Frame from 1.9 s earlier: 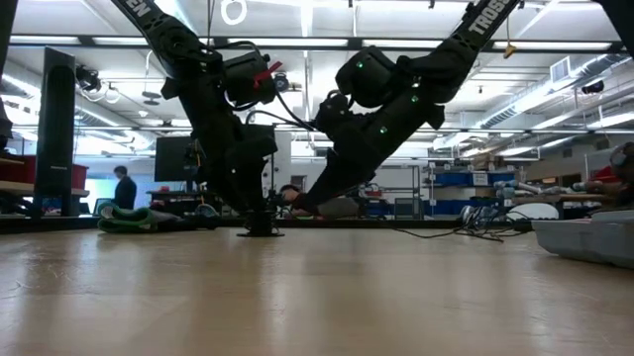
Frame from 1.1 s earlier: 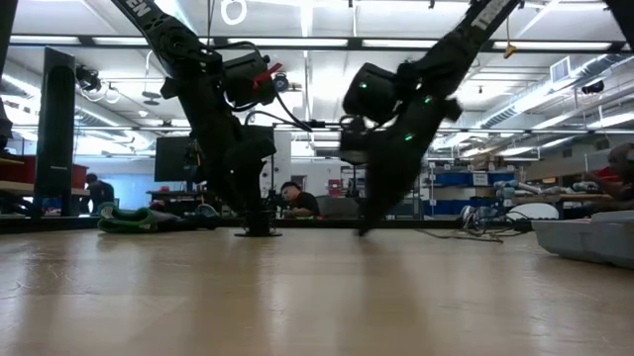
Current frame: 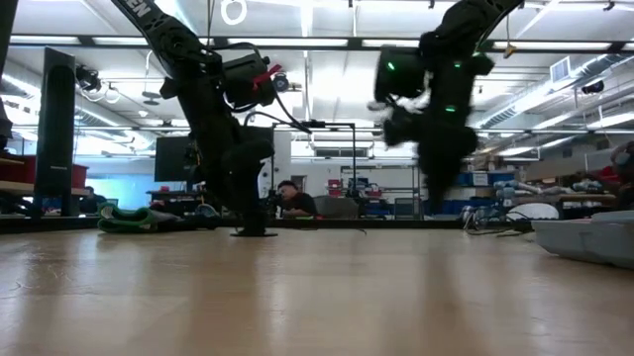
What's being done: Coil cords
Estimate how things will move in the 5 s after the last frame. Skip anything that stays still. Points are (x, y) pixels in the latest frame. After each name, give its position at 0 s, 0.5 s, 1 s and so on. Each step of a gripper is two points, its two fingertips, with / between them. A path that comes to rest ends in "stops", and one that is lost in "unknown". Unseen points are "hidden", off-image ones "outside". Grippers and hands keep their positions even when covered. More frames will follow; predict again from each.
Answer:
thin black cord: (457, 225) (437, 231) (437, 231) (446, 228) (449, 229) (446, 232) (452, 230) (461, 222) (463, 225) stops
robot's right gripper: (447, 217)/(445, 216) (302, 202)/(304, 200) (293, 236)/(294, 235) (419, 229)/(419, 229) (473, 180)/(472, 180) (302, 188)/(305, 186) (316, 232)/(316, 232) (475, 229)/(475, 229) (538, 189)/(536, 190) (309, 176)/(309, 174) (299, 233)/(301, 229)

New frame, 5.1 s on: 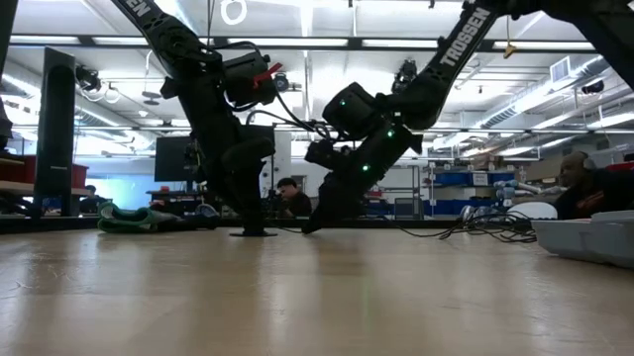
black spool: (253, 224) (253, 224) (253, 224) (253, 224) (253, 224) (251, 224) (255, 224) (255, 224) (255, 224) (256, 223) (263, 217)
robot's right gripper: (305, 235)/(305, 233) (420, 229)/(420, 229) (326, 189)/(326, 189) (287, 228)/(290, 225) (332, 245)/(332, 245) (382, 212)/(382, 212) (376, 170)/(377, 170) (299, 214)/(303, 213) (304, 239)/(306, 237) (385, 247)/(385, 247) (537, 184)/(536, 184)

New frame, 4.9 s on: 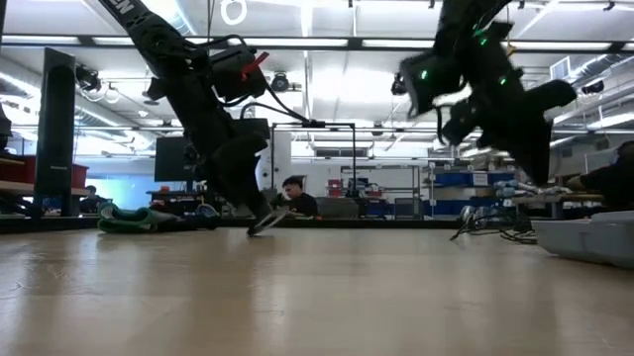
thin black cord: (464, 217) (449, 228) (449, 228) (444, 227) stops
robot's left gripper: (245, 211)/(257, 211) (247, 210)/(259, 209) (252, 205)/(264, 203) (260, 158)/(269, 152) (242, 162)/(249, 156) (211, 136)/(205, 120) (189, 126)/(179, 110) (174, 105)/(157, 88) (170, 105)/(152, 86) stops
robot's right gripper: (545, 187)/(545, 187) (400, 205)/(400, 205) (337, 198)/(340, 198) (390, 182)/(389, 183) (447, 192)/(445, 194) (471, 172)/(468, 179) (488, 171)/(483, 178) (486, 167)/(482, 174) (484, 164)/(479, 171) (477, 145)/(472, 152) (486, 146)/(483, 155)

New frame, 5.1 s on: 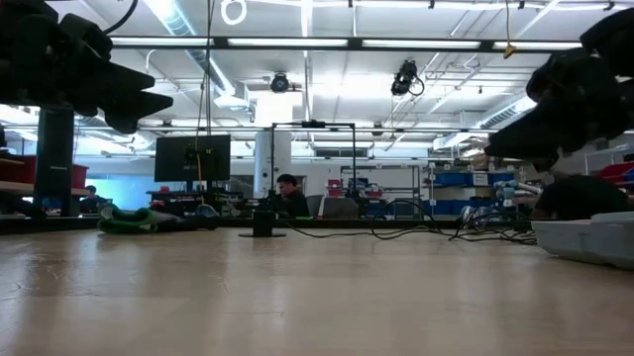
robot's right gripper: (488, 142)/(484, 152) (489, 119)/(483, 128) (494, 89)/(487, 101) (488, 138)/(483, 147) (489, 159)/(485, 166) stops

